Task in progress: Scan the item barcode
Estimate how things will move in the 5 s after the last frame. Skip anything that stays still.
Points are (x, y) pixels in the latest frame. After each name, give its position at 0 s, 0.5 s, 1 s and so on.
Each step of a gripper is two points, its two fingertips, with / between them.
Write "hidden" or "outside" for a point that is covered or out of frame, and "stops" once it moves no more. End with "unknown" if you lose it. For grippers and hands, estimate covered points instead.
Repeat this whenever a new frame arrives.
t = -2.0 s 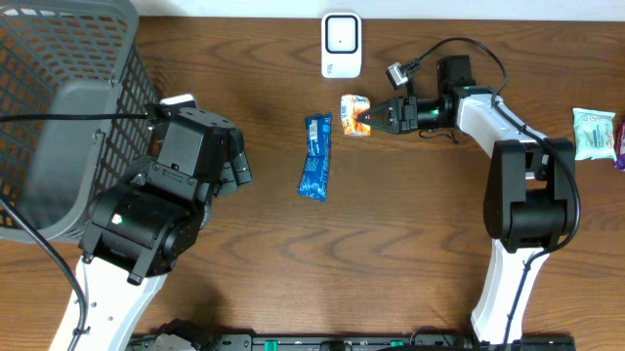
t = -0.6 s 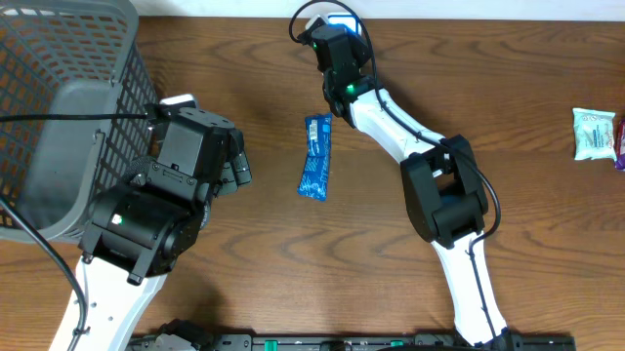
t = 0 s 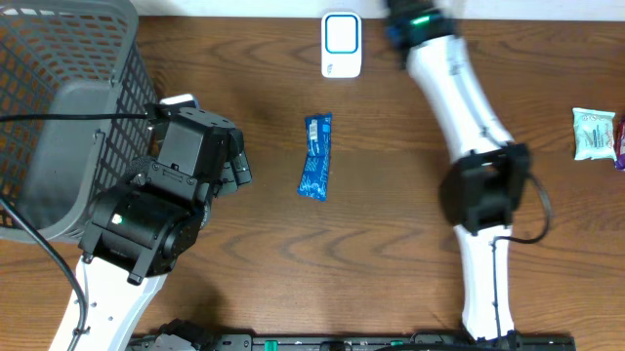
small orange packet: hidden (570, 105) (580, 136) (562, 135) stops
blue Oreo pack: (315, 157) (315, 157) (315, 157) (315, 157) (315, 157) (315, 157) (327, 153) (357, 144) (387, 135) (392, 146) (392, 155)
robot's right gripper: (416, 23)/(416, 23) (583, 99)/(583, 99) (581, 132)/outside (529, 119)/(570, 139) (497, 75)/(540, 92) (350, 120)/(385, 124) (317, 158)/(326, 159) (341, 160)/(341, 160) (413, 132)/(413, 132) (378, 154)/(395, 149) (329, 151)/(364, 131)

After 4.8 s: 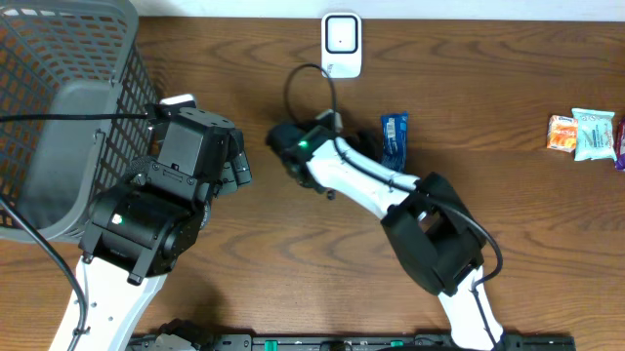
blue Oreo pack: (392, 155) (392, 155) (392, 155) (392, 156) (397, 159) (385, 155) (378, 153) (400, 164) (402, 165) (413, 169) (421, 173)
robot's right gripper: (342, 162)/(377, 143) (348, 148)/(383, 133) (375, 142)/(400, 137) (389, 144)/(405, 141) (411, 147)/(411, 147) (363, 134)/(363, 134) (373, 152)/(373, 152) (422, 151)/(431, 162) (405, 150)/(405, 150) (402, 168)/(402, 168) (419, 162)/(419, 162)

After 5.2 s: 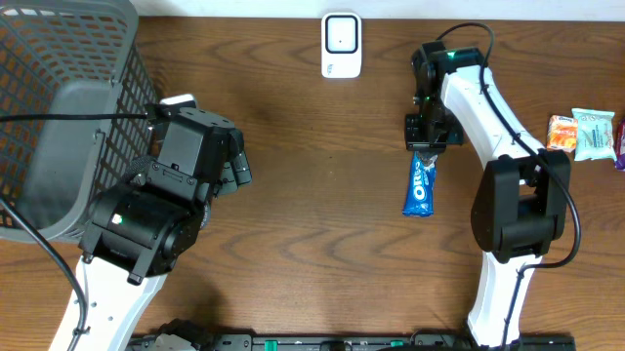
blue Oreo pack: (421, 173) (423, 162) (420, 150) (419, 146) (421, 154) (421, 156) (421, 151) (390, 75) (355, 31) (364, 37) (436, 70)
robot's right gripper: (425, 155)/(425, 155) (428, 139)/(428, 139) (422, 128)/(422, 128) (419, 168)/(419, 168) (417, 169)/(431, 169) (406, 148)/(439, 153) (420, 151)/(420, 151) (387, 69)/(387, 69) (349, 22)/(349, 22) (343, 36)/(343, 36) (491, 52)/(491, 52)

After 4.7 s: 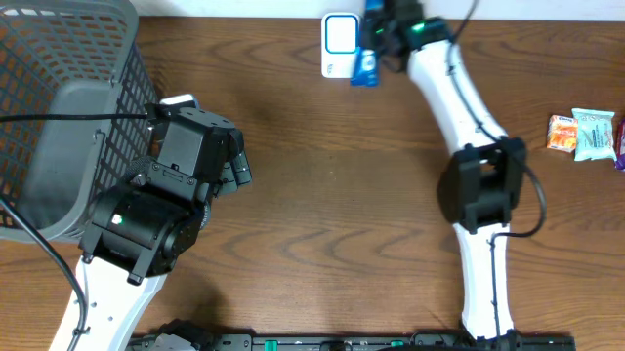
blue Oreo pack: (368, 40) (481, 90) (580, 134) stops
robot's right gripper: (371, 33)/(371, 33) (562, 81)/(562, 81) (592, 92)/outside (547, 105)/(587, 134) (530, 94)/(576, 124) (427, 200)/(480, 207) (414, 233)/(466, 242) (415, 214)/(468, 220) (397, 213)/(440, 185) (398, 224)/(443, 189) (403, 220)/(451, 192)

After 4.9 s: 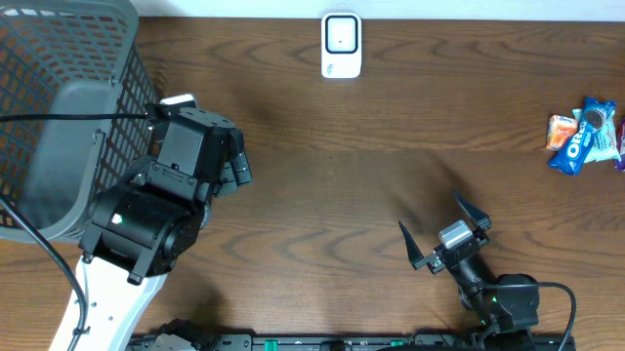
robot's left gripper: (170, 162)/(230, 148) (170, 162)/(230, 147) (170, 162)/(230, 147) (170, 162)/(230, 148) (170, 162)/(230, 148) (170, 162)/(230, 148) (170, 162)/(230, 148) (162, 178)/(220, 161) (134, 239)/(180, 211) (145, 200)/(194, 188) (138, 204)/(186, 190)
robot's right gripper: (401, 222)/(447, 192) (435, 205)/(488, 195) (444, 201)/(498, 196) stops

